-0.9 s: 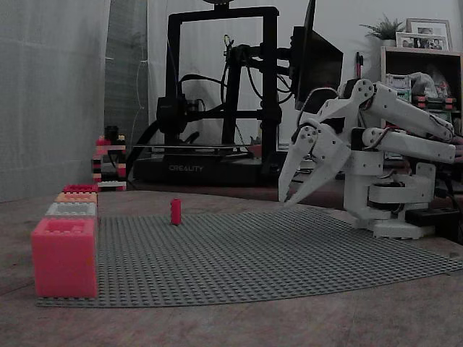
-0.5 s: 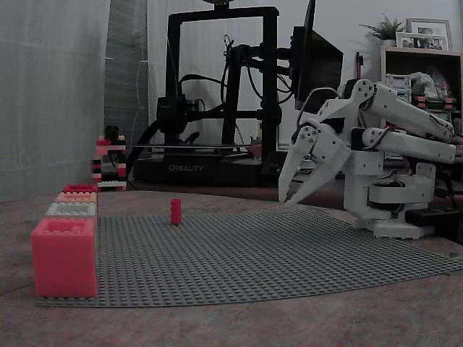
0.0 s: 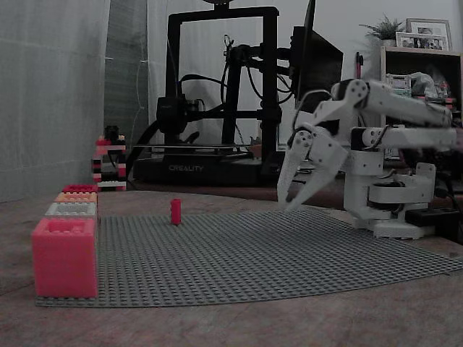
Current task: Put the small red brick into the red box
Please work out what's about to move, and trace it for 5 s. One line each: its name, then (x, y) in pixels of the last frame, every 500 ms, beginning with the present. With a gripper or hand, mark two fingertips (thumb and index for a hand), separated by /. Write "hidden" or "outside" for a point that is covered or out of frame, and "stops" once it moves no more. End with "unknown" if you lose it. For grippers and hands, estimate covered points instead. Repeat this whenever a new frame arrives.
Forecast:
small red brick: (176, 212) (176, 212) (176, 212) (176, 212) (176, 212) (180, 212) (135, 177) (106, 167) (89, 173) hidden hidden
human hand on the left: outside (392, 129)/(388, 134) (381, 130)/(377, 135) (379, 132)/(374, 139) (378, 134)/(373, 140) (377, 136)/(373, 143) outside outside outside outside (407, 134)/(402, 141)
human hand on the right: outside (437, 111)/(433, 109) (425, 108)/(421, 107) (421, 108)/(417, 107) (419, 108)/(415, 108) (417, 108)/(414, 108) (416, 107)/(411, 109) (414, 108)/(407, 112) (411, 111)/(404, 115) (419, 104)/(412, 108) (446, 113)/(441, 117)
gripper: (284, 210)/(284, 210) (227, 179)/(226, 178) (188, 185)/(182, 183) (185, 195)/(172, 192) (184, 201)/(171, 198) (186, 209)/(176, 207) (148, 183)/(144, 180) (105, 174)/(102, 171) (89, 174)/(86, 171) (94, 176)/(92, 174) (175, 147)/(175, 147)

